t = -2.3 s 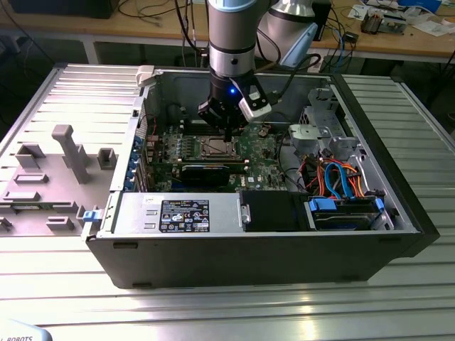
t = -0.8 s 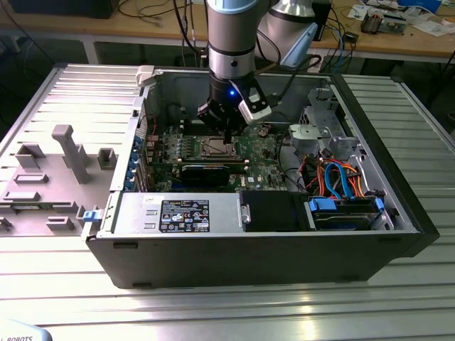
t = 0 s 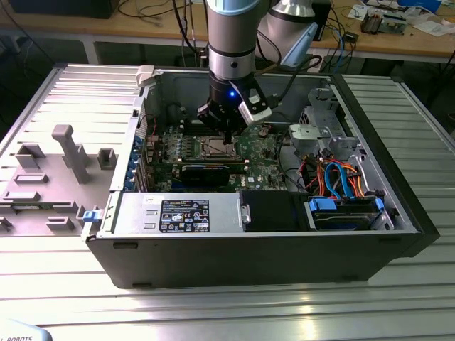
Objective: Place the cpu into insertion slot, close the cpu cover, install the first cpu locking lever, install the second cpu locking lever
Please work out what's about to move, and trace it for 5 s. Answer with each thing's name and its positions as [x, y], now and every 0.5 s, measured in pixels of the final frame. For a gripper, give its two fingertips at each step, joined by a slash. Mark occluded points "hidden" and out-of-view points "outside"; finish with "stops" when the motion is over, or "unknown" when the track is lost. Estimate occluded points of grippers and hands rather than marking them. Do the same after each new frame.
gripper: [228, 142]/[228, 142] [228, 142]/[228, 142] [228, 142]/[228, 142] [228, 143]/[228, 143] [228, 144]/[228, 144] [228, 144]/[228, 144] [227, 144]/[227, 144] [226, 146]/[226, 146] [225, 148]/[225, 148] [222, 150]/[222, 150] [219, 150]/[219, 150]

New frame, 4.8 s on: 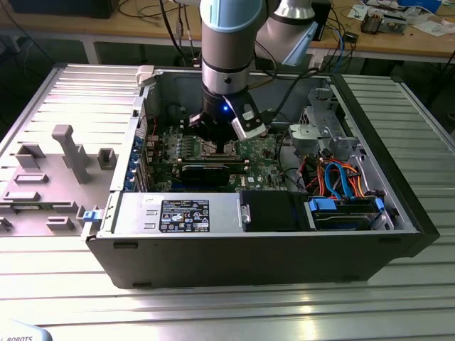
gripper: [220, 150]/[220, 150] [217, 151]/[217, 151] [216, 151]/[215, 151] [212, 153]/[212, 153] [208, 153]/[208, 153] [204, 154]/[204, 154] [202, 156]/[202, 156] stops

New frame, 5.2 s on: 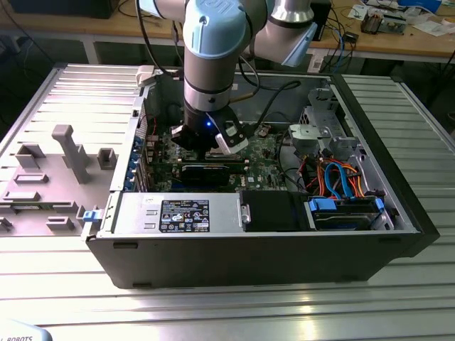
gripper: [202, 157]/[202, 157] [202, 158]/[202, 158] [202, 158]/[202, 158] [202, 158]/[201, 158] [201, 158]/[201, 158] [201, 157]/[201, 158] [201, 157]/[201, 157] [201, 159]/[200, 159] [200, 156]/[200, 156] [200, 150]/[200, 150] [200, 148]/[200, 148]

